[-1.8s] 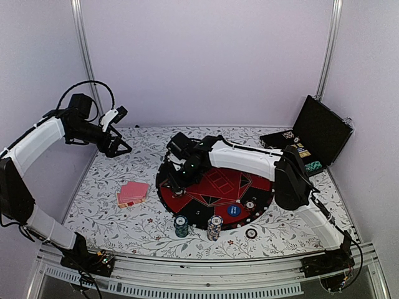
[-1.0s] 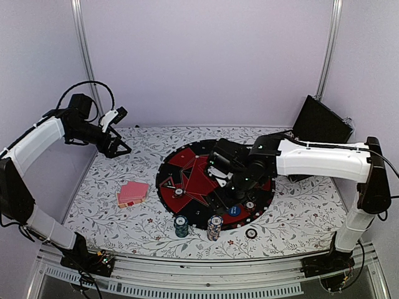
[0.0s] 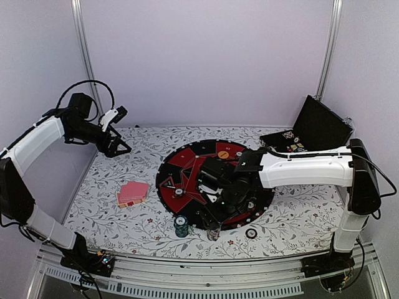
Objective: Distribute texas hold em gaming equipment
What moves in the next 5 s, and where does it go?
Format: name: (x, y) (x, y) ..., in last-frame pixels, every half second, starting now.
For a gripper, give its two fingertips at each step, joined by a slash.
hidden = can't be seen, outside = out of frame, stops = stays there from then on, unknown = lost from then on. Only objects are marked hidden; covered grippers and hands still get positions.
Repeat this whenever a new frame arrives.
small stack of pink and blue poker chips: (215, 222) (215, 222) (215, 222) (218, 218) (225, 210) (237, 202) (255, 194) (263, 194) stops
robot's right gripper: (205, 227)/(223, 216) (207, 227)/(221, 218) (208, 227)/(221, 219) (211, 226)/(220, 220) (212, 219)/(222, 212) (241, 194)/(251, 190) (257, 193)/(266, 191) (258, 194)/(267, 192) (257, 194)/(271, 191) (241, 177)/(260, 172) (209, 222)/(230, 209)

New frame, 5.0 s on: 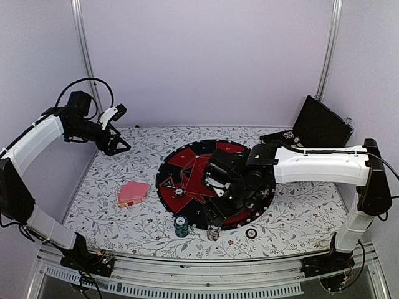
small stack of pink and blue poker chips: (214, 227) (214, 227) (214, 227) (214, 227) (213, 226) (212, 223) (206, 211) (197, 199) (189, 199) (186, 200) (184, 200)
robot's right gripper: (209, 222)/(230, 209) (206, 232)/(225, 219) (204, 233)/(221, 221) (206, 232)/(220, 222) (207, 231)/(220, 222) (210, 228)/(219, 222) (202, 214)/(212, 207) (187, 191)/(197, 187) (183, 202)/(192, 198) (177, 204)/(187, 199) (174, 204)/(188, 198)

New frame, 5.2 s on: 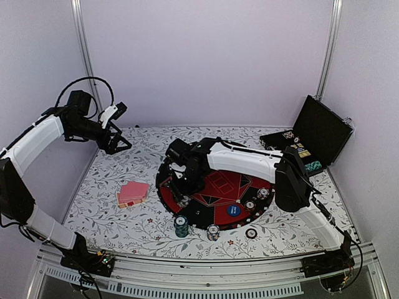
small stack of pink and blue poker chips: (213, 232) (213, 232) (213, 232) (213, 232) (213, 232) (213, 232) (213, 232) (213, 231) (211, 225) (223, 181) (231, 155)
robot's right gripper: (175, 199)/(189, 193) (194, 191)/(211, 184) (204, 229)/(223, 217) (202, 234)/(221, 222) (207, 238)/(223, 227) (207, 239)/(220, 230) (208, 237)/(218, 230) (209, 237)/(218, 230) (207, 229)/(216, 222) (219, 184)/(229, 180) (228, 156)/(236, 154)

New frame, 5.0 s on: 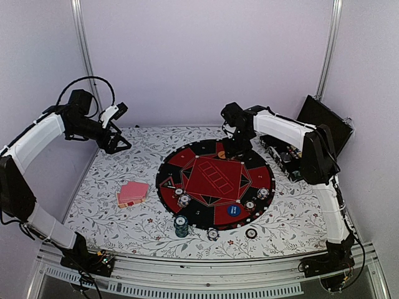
small stack of pink and blue poker chips: (231, 155) (236, 156) (244, 161) (247, 161) (247, 161) (247, 161) (247, 161) hidden hidden (247, 161) (247, 161)
robot's left gripper: (121, 134)/(131, 147) (122, 135)/(131, 147) (122, 135)/(131, 148) (122, 135)/(131, 148) (123, 136)/(132, 149) (129, 139)/(137, 153) (129, 143)/(137, 157) stops
robot's right gripper: (227, 156)/(236, 154) (232, 159)/(240, 157) (242, 163)/(250, 161) (245, 161)/(253, 160) (244, 155)/(257, 153) (225, 141)/(244, 137) (168, 206)/(188, 191) (171, 224)/(189, 209) (173, 230)/(188, 217) stops

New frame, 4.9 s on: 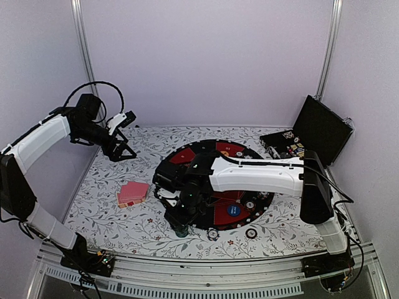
green poker chip: (181, 224) (181, 224) (181, 221) (183, 206) (191, 182) (192, 179) (191, 182) (191, 183) (193, 184) (200, 191) (200, 191)
green poker chip: hidden hidden (181, 220) (183, 205) (191, 181) (192, 178) (191, 181) (191, 182) (191, 182) (191, 183) hidden
green poker chip: hidden hidden (181, 219) (183, 205) (191, 181) (192, 177) (191, 180) (191, 181) (191, 181) (191, 182) hidden
green poker chip: hidden hidden (181, 217) (183, 203) (191, 179) (192, 176) (191, 179) (191, 180) (191, 180) (191, 181) hidden
robot's right gripper: (174, 230)/(185, 219) (176, 228)/(185, 219) (177, 226)/(185, 219) (182, 198)/(191, 191) (193, 176)/(202, 171) (188, 179)/(197, 175) (186, 182)/(194, 178) (188, 181)/(196, 177) (188, 182)/(197, 178) stops

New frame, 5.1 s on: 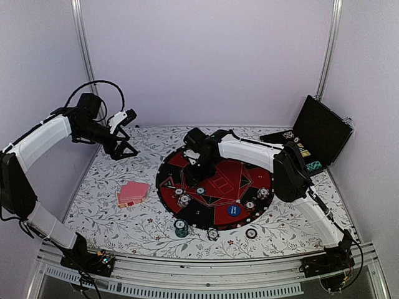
robot's right gripper: (188, 184)/(200, 180) (183, 187)/(194, 183) (180, 188)/(192, 185) (195, 178)/(208, 176) (195, 183)/(207, 181) (196, 183)/(208, 181) (189, 189)/(200, 188) (192, 183)/(203, 183) (195, 175)/(205, 177) (185, 185)/(195, 186) (190, 179)/(200, 182)

